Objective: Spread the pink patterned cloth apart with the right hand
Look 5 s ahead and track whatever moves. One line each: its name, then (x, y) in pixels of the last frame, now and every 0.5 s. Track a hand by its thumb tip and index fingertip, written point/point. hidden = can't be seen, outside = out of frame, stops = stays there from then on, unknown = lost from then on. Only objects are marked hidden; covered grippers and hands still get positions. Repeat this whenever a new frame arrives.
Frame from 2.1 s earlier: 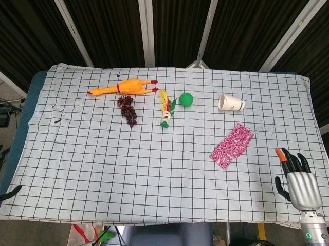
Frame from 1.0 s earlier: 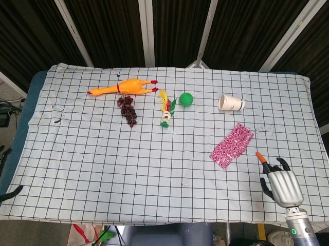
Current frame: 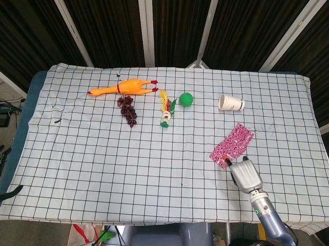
pink patterned card: (221, 159) (221, 159) (221, 159) (220, 159) (218, 161) (215, 165) (212, 168) stops
right robot hand: (232, 172)/(224, 157) (228, 172)/(219, 158) (227, 172)/(219, 159) (227, 173)/(218, 160) (224, 175)/(215, 163) (221, 178)/(212, 167) (220, 180)/(210, 169) (224, 175)/(215, 162) (229, 168)/(221, 155) (228, 165)/(222, 153) (226, 164)/(219, 152)

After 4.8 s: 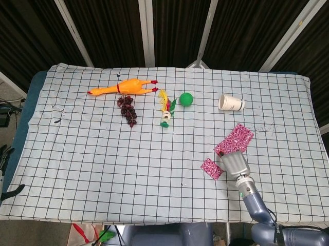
pink patterned card: (225, 153) (223, 151) (221, 149) (220, 149) (215, 142) (217, 143) (213, 142) (209, 141) (205, 140) stops
right robot hand: (227, 165)/(220, 153) (224, 162)/(217, 151) (220, 158)/(214, 148) (218, 157)/(212, 147) (216, 155)/(210, 143) (218, 156)/(211, 143) (213, 154)/(207, 141) (206, 152)/(200, 140) (201, 150)/(195, 137) (205, 153)/(196, 135) (233, 168)/(224, 144)

